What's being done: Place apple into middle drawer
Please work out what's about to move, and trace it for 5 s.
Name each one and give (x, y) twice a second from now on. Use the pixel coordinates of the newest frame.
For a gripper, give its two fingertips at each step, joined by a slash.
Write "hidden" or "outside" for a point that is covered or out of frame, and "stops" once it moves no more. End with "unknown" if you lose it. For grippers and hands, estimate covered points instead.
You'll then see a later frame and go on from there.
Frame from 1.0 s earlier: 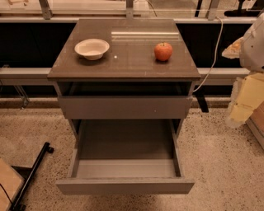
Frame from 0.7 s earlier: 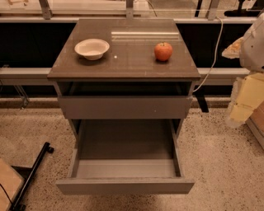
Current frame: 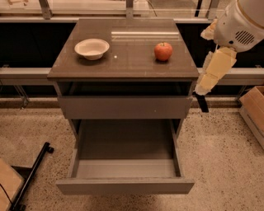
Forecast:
red apple: (163, 52) (163, 52) (163, 52) (163, 52) (163, 52) (163, 52) (163, 52) (163, 52) (159, 52) (164, 52) (170, 54)
robot gripper with yellow fingers: (200, 92)/(198, 86) (193, 93)/(191, 88) (183, 85)/(183, 79) (171, 72)/(173, 66) (165, 66)/(168, 59) (159, 62)/(163, 55) (148, 58)/(153, 50) (145, 57)/(155, 48) (148, 56)/(152, 50) (153, 55)/(157, 49) (159, 58)/(163, 51)

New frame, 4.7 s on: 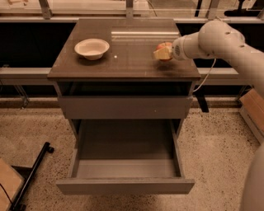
red apple: (165, 52) (172, 55) (171, 71) (165, 95) (159, 118) (156, 122) (152, 126) (148, 131) (144, 139) (138, 147) (134, 151)
robot gripper with yellow fingers: (155, 55)/(158, 49) (161, 60)/(165, 52) (160, 77)/(163, 69) (155, 101)/(157, 92) (150, 124)/(152, 116) (147, 128)/(149, 120) (144, 131)/(146, 123) (141, 137)/(143, 128) (137, 145)/(138, 137) (131, 153)/(133, 145) (127, 157)/(129, 149)

